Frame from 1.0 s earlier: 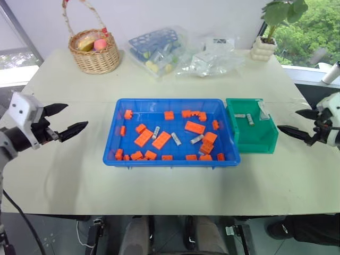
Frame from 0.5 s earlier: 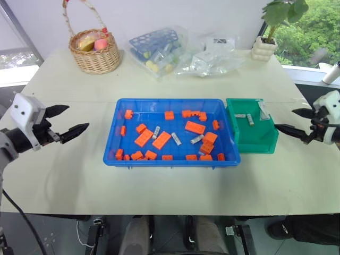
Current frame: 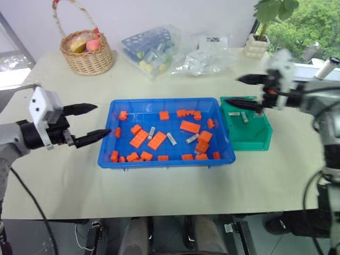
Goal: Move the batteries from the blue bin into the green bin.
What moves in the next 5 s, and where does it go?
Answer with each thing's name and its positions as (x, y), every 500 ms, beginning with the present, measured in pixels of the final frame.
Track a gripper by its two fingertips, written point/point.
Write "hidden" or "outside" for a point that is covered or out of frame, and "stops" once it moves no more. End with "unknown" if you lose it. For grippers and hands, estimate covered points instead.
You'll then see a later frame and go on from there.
grey battery: (151, 133) (153, 132) (153, 132) (158, 125) (176, 101) hidden hidden hidden hidden (240, 126) (239, 126)
grey battery: (172, 139) (173, 139) (174, 139) (174, 139) (175, 139) (173, 139) (175, 139) (173, 139) (181, 122) (238, 114) (247, 135)
left gripper: (97, 107)/(112, 130) (106, 109)/(118, 134) (111, 109)/(122, 135) (116, 109)/(126, 135) (129, 111)/(138, 136) (137, 109)/(145, 135) (143, 108)/(149, 134) (141, 109)/(148, 135) (144, 107)/(150, 134) (148, 104)/(155, 130) (152, 105)/(157, 131)
right gripper: (237, 79)/(224, 100) (176, 114)/(169, 129) (152, 128)/(148, 139) (155, 123)/(151, 133) (178, 97)/(171, 104) (190, 101)/(180, 113) (184, 124)/(172, 140) (177, 135)/(170, 146) (185, 120)/(181, 125) (239, 101)/(232, 109) (233, 104)/(221, 116)

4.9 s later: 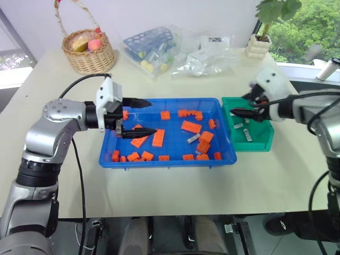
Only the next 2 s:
grey battery: (193, 138) (194, 139) (193, 139) (220, 103) (245, 124)
square orange brick: (206, 137) (207, 138) (212, 140) (215, 143) (215, 143)
square orange brick: (203, 148) (203, 148) (209, 151) stops
left gripper: (152, 104)/(157, 131) (150, 108)/(156, 134) (142, 105)/(151, 132) (147, 103)/(154, 130) (152, 98)/(158, 124)
right gripper: (241, 97)/(229, 110) (201, 133)/(188, 139) (197, 137)/(192, 147) (216, 98)/(211, 104) (249, 101)/(238, 110)

